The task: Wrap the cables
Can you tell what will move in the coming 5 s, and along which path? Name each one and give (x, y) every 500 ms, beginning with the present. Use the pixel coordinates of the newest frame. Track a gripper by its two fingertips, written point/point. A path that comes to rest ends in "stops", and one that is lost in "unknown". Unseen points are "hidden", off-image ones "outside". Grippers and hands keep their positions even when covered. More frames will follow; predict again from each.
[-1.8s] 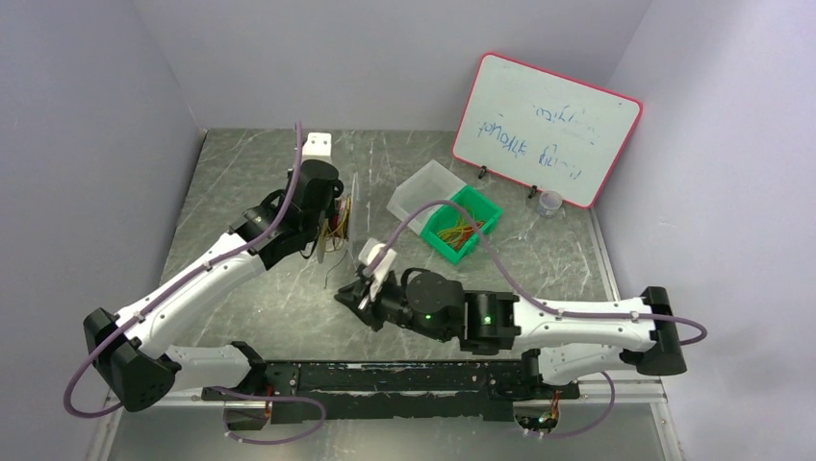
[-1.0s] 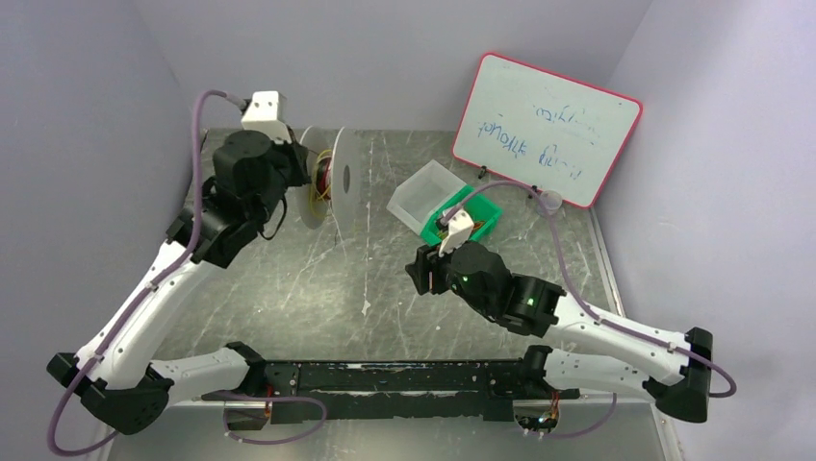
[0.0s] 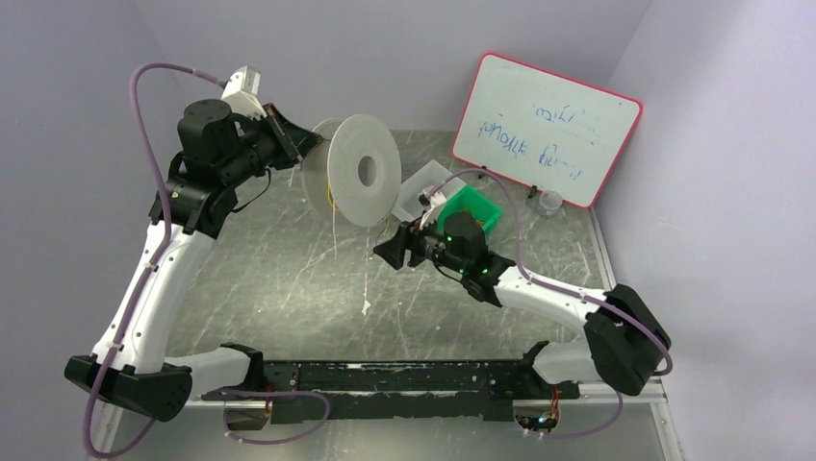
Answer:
white spool with cables: (352, 171) (353, 166) (342, 169) (329, 179) (322, 200) (330, 220) (338, 228) (340, 229) (346, 228) (352, 223) (351, 218)
robot's left gripper: (319, 137)/(320, 137) (319, 134)/(320, 133) (312, 131)/(312, 131) (298, 147)/(298, 147) (303, 158)/(304, 158) (313, 181)/(314, 181) (315, 202)/(316, 202) (314, 203)/(315, 203) (321, 203)/(322, 203) (332, 201)/(333, 200) (328, 199)/(329, 199)
robot's right gripper: (375, 248)/(391, 239) (372, 239)/(373, 239) (359, 266)/(359, 266) (337, 269)/(337, 269) (318, 261)/(318, 261) (321, 241)/(321, 241) (330, 228)/(330, 228) (331, 227)/(331, 227) (338, 229)/(343, 229) (348, 233)/(359, 233) (367, 234)/(379, 235)

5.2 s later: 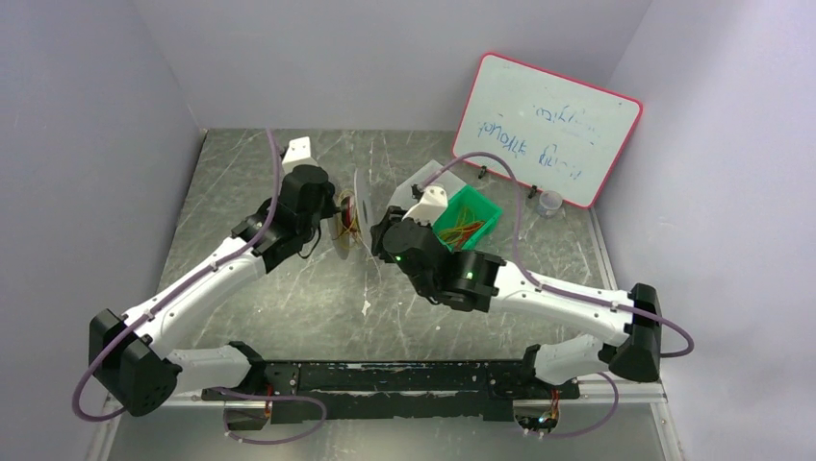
white spool with cables: (351, 214) (346, 191) (332, 180) (341, 190) (347, 186) (347, 198) (340, 207) stops
robot's left gripper: (327, 191)/(328, 191) (320, 170)/(320, 170) (294, 163)/(295, 162) (307, 174)/(307, 174) (314, 174)/(314, 173) (316, 192)/(316, 192) (303, 206)/(305, 201) (286, 217)/(292, 206) (269, 220)/(283, 201) (254, 206)/(277, 184) (304, 163)/(339, 158)
robot's right gripper: (374, 227)/(388, 228) (412, 220)/(428, 221) (417, 237)/(432, 236) (419, 246)/(434, 244) (423, 244)/(440, 242) (427, 246)/(446, 243) (429, 248)/(448, 246) (428, 249)/(448, 246) (427, 250)/(448, 247) (422, 246)/(451, 243) (429, 217)/(463, 221)

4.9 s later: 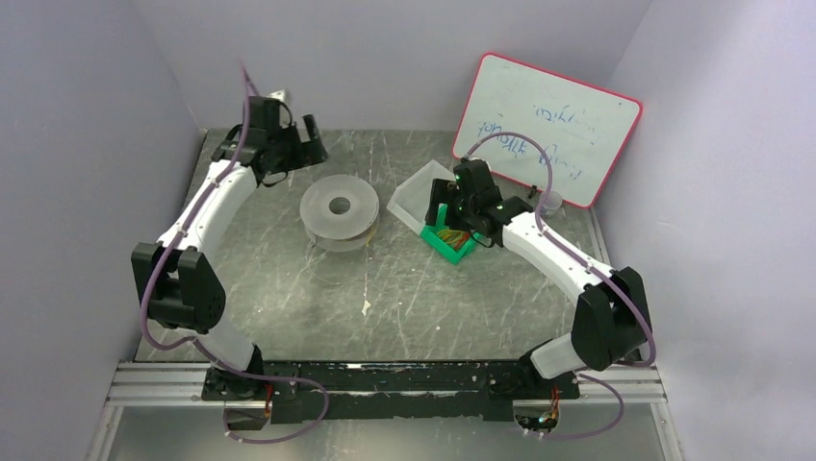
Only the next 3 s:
robot's left gripper: (294, 164)/(327, 156) (364, 168)/(398, 181) (342, 206)/(376, 225) (319, 217)/(354, 232) (317, 240)/(348, 258) (304, 248)/(335, 267) (307, 250)/(338, 269)
robot's right gripper: (428, 217)/(462, 222) (440, 216)/(475, 221) (464, 220)/(500, 227) (480, 218)/(517, 227) (492, 230)/(529, 239) (501, 230)/(540, 239) (509, 230)/(548, 240)

